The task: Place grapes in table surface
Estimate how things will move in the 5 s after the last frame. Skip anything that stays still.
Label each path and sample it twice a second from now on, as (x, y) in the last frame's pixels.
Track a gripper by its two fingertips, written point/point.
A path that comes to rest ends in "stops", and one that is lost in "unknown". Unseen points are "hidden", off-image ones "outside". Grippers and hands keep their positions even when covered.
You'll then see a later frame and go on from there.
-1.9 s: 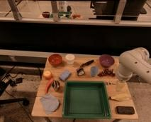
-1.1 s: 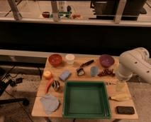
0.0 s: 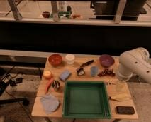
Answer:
robot's right gripper: (118, 89)/(114, 72) (118, 89)/(114, 72) (117, 84)/(114, 68) (116, 81)/(114, 66) (113, 80)/(112, 66) (113, 80)/(112, 67) (112, 81)/(112, 68) (113, 79)/(113, 66) (113, 79)/(113, 67) (112, 79)/(112, 68) (112, 77)/(112, 72)

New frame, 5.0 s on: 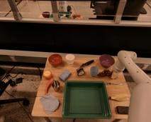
bunch of dark red grapes: (106, 74) (107, 74) (108, 72) (108, 70) (109, 66) (110, 66) (109, 68) (108, 71) (107, 73) (107, 75) (106, 75)
robot's right gripper: (112, 77)/(112, 72) (113, 74)/(113, 72) (115, 72)/(115, 70) (114, 68)/(114, 66) (115, 64)/(115, 61) (115, 64)/(115, 61) (115, 67)/(115, 64) (114, 69)/(114, 67) (113, 72)/(113, 70) (112, 73)/(112, 71) (112, 74)/(112, 72)

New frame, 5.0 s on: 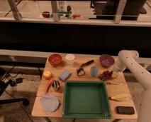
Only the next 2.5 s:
robot's right gripper: (112, 74)/(112, 72) (112, 77)/(112, 69) (113, 79)/(113, 67) stops

